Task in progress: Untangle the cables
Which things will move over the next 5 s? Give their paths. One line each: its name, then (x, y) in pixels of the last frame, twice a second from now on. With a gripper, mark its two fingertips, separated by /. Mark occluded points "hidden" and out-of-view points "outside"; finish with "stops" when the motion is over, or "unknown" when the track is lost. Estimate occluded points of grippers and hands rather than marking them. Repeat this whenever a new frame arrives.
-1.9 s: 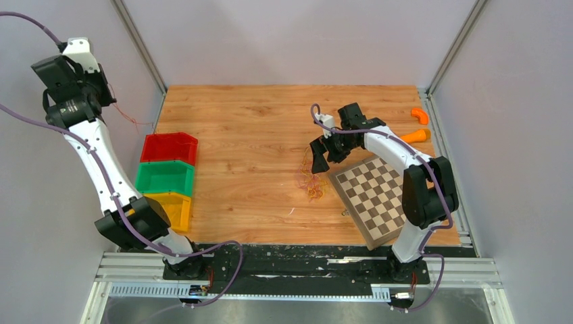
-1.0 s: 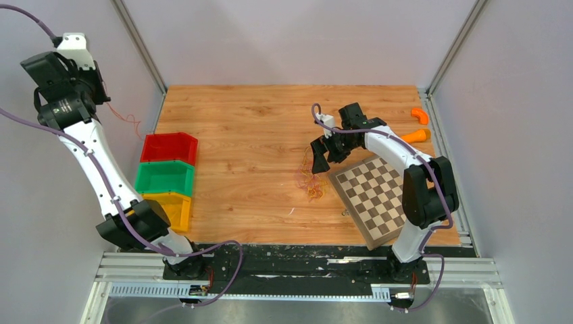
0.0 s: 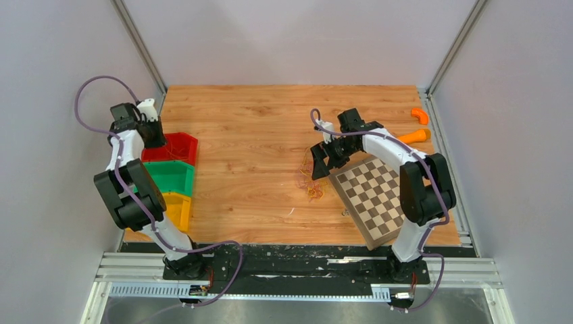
pink cable: (307, 179) (307, 179) (307, 179) (288, 171) (286, 173) (286, 177) (285, 179) (285, 179) (280, 166) (254, 127) (179, 50)
pink cable: (308, 180) (308, 180) (308, 180) (289, 173) (287, 176) (287, 180) (287, 181) (286, 182) (289, 183) (296, 178) (296, 179)
orange cable: (311, 181) (311, 181) (312, 183) (291, 177) (286, 180) (286, 184) (286, 185) (286, 185) (291, 186) (300, 180) (301, 182)
yellow cable: (312, 183) (312, 183) (314, 184) (292, 178) (287, 181) (287, 184) (287, 186) (287, 186) (292, 186) (302, 182) (304, 184)
dark red cable: (310, 182) (310, 182) (310, 182) (291, 176) (288, 178) (289, 182) (289, 183) (289, 183) (292, 186) (301, 181) (302, 182)
robot's left gripper: (167, 142)/(167, 142) (156, 148)/(175, 147) (159, 115)/(182, 118) (219, 138)/(233, 148) (259, 167)/(264, 173) (268, 165)/(271, 168) (273, 168)/(276, 171) (276, 167)/(276, 168) (274, 147)/(274, 147) (228, 89)/(228, 89) (151, 6)/(151, 6)
robot's right gripper: (313, 178)/(327, 168) (314, 180)/(328, 172) (311, 168)/(316, 165) (293, 157)/(293, 157) (291, 163)/(291, 162) (291, 164)/(291, 164) (289, 167)/(289, 166) (289, 167)/(289, 167) (296, 175)/(297, 174) (303, 178)/(304, 177) (303, 178)/(305, 176)

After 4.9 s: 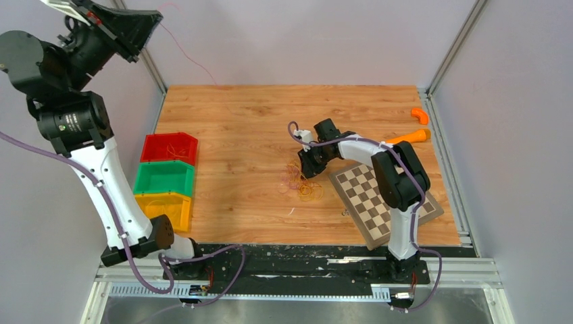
pink cable: (184, 49) (140, 56) (124, 79) (126, 97) (119, 122) (130, 151) (145, 171) (158, 178) (163, 180) (165, 181) hidden
robot's left gripper: (158, 11)/(158, 11) outside (92, 42)/(92, 42) (94, 58)/(94, 58) (89, 89)/(89, 89) (112, 127)/(112, 127) (134, 154)/(134, 154) (154, 182)/(154, 182) (137, 168)/(158, 165) (214, 147)/(229, 160) (272, 180)/(279, 187)

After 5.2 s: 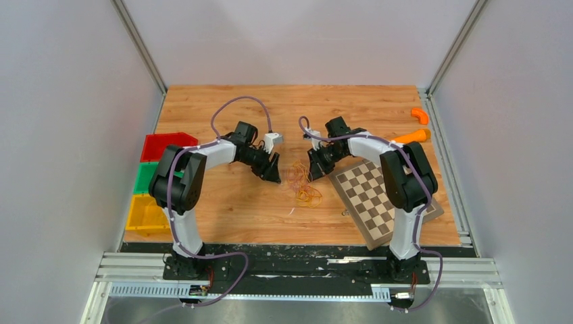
pink cable: (299, 177) (292, 174) (260, 143) (207, 83) (172, 80) (147, 112) (143, 133) (152, 156) (162, 178) (168, 180) (169, 181)
orange cable: (304, 183) (296, 179) (281, 168) (276, 159) stops
yellow cable: (304, 187) (295, 182) (278, 168) (275, 159) stops
robot's left gripper: (275, 177)/(281, 182) (278, 181)/(278, 181) (241, 116)/(241, 116) (177, 43)/(177, 43) (139, 51)/(139, 51) (107, 76)/(107, 76) (99, 101)/(99, 101) (108, 129)/(108, 129) (136, 165)/(136, 165) (154, 180)/(154, 180) (134, 164)/(155, 165)

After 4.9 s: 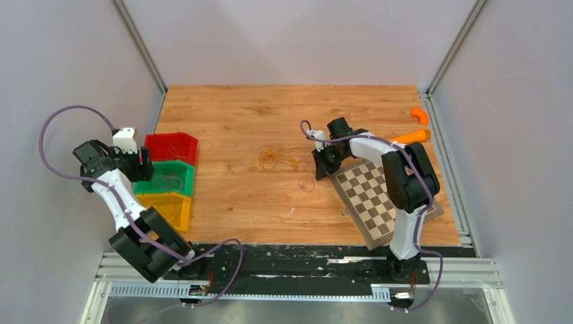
orange cable: (276, 159) (276, 159) (276, 159) (270, 160) (274, 159) (281, 158) (280, 161) (282, 163) (283, 164) (285, 164) (270, 143)
yellow cable: (275, 159) (275, 159) (275, 159) (270, 158) (275, 158) (282, 158) (284, 162) (285, 163) (286, 163) (286, 163) (278, 152)
robot's left gripper: (136, 169)/(155, 169) (194, 139)/(212, 147) (251, 155)/(258, 156) (260, 156)/(264, 156) (264, 153)/(264, 153) (242, 112)/(242, 112) (183, 69)/(183, 69) (233, 140)/(243, 140) (261, 167)/(266, 165) (272, 168)/(274, 167) (267, 142)/(267, 142)
robot's right gripper: (317, 179)/(318, 178) (313, 182)/(321, 176) (300, 163)/(310, 157) (288, 172)/(295, 167) (293, 168)/(294, 168) (302, 173)/(302, 172) (305, 174)/(306, 173) stops

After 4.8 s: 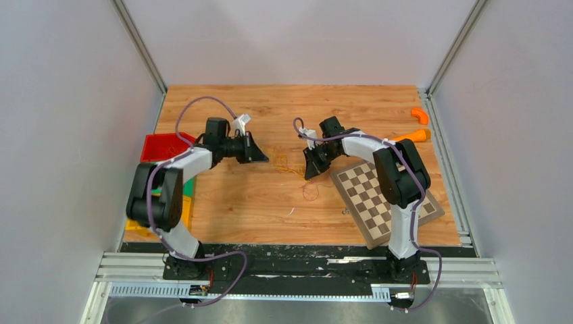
orange cable: (282, 163) (247, 103) (215, 94) (253, 141) (273, 171) (278, 177) (284, 167) (282, 155) (278, 140) (244, 90) (187, 95)
yellow cable: (286, 165) (263, 125) (249, 122) (269, 149) (279, 165) (289, 173) (287, 173) (282, 169) (276, 165) stops
robot's left gripper: (269, 159)/(269, 159) (229, 88)/(229, 88) (207, 65)/(207, 65) (242, 107)/(242, 107) (267, 134)/(267, 134) (261, 134)/(266, 138) (256, 113)/(266, 129) (273, 118)/(273, 118) (275, 106)/(275, 106) (229, 43)/(229, 43) (163, 56)/(163, 56)
robot's right gripper: (306, 178)/(306, 178) (304, 178)/(305, 178) (308, 181)/(310, 178) (295, 149)/(302, 138) (279, 136)/(285, 122) (279, 128)/(279, 128) (279, 125)/(280, 125) (277, 133)/(280, 122) (265, 144)/(268, 139) (279, 180)/(282, 177) (287, 179)/(292, 175)

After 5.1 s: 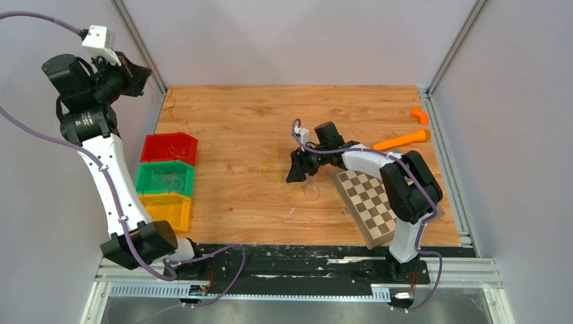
orange cable: (170, 104) (161, 128) (154, 112) (147, 95) (162, 131) (170, 146) (172, 148) (172, 149) hidden hidden (172, 149)
yellow cable: (274, 166) (274, 166) (274, 166) (274, 166) (274, 166) (274, 166) (274, 166) (274, 166) (274, 167) (268, 166) (196, 144)
robot's left gripper: (150, 68)/(150, 68) (133, 98)/(133, 98) (137, 88)/(137, 88) (117, 54)/(117, 54) (139, 108)/(139, 108) (163, 136)/(163, 136) (155, 146)/(165, 146) (165, 115)/(183, 121) (254, 162)/(269, 166) (263, 158)/(263, 158) (180, 116)/(180, 116)
robot's right gripper: (287, 180)/(294, 174) (289, 185)/(296, 177) (289, 185)/(297, 177) (288, 182)/(295, 174) (289, 182)/(296, 175) (290, 185)/(297, 178) (292, 187)/(300, 180) (302, 179)/(311, 172) (307, 182)/(316, 175) stops

